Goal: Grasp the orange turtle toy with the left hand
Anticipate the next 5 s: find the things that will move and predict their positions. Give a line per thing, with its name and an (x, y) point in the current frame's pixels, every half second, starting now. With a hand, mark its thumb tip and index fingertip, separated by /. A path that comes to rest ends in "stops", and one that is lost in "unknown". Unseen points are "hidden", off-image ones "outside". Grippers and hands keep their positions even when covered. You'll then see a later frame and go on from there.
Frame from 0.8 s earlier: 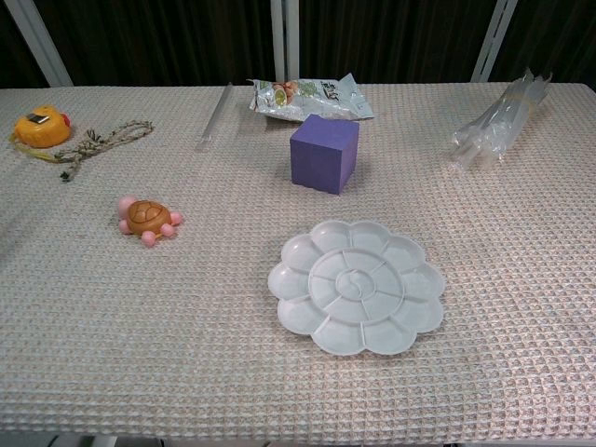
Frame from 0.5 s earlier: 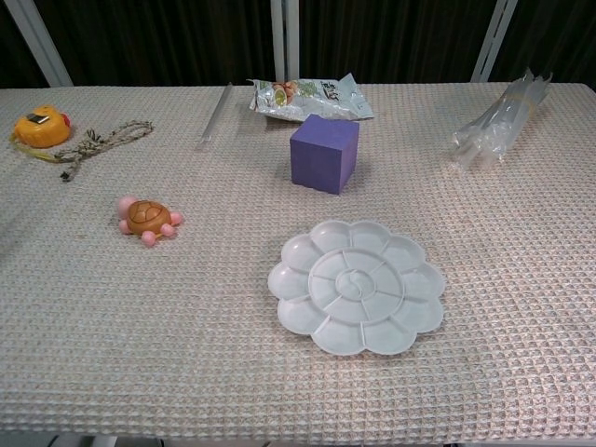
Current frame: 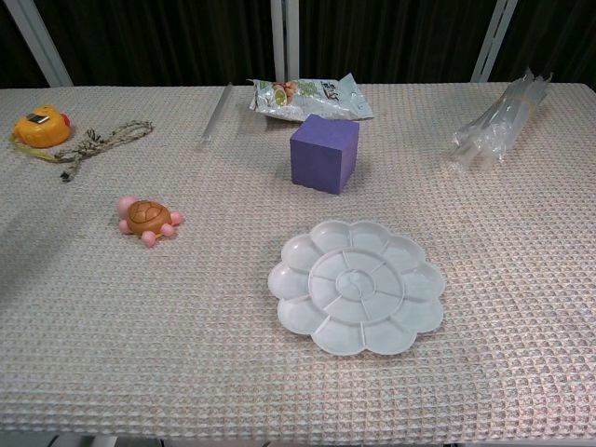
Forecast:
orange turtle toy: (148, 219) (148, 219) (148, 219) (148, 219) (141, 221) (135, 210) (139, 215) (139, 221) (136, 224) (134, 223) (134, 219)
left hand: outside (46, 207)/(101, 123) (105, 223)/(154, 170) (123, 233)/(162, 196) (136, 234)/(151, 210) (136, 221)/(143, 198) (131, 225)/(143, 198) (132, 228)/(141, 203) (138, 229)/(136, 213) (130, 229)/(150, 188) (131, 231)/(147, 201)

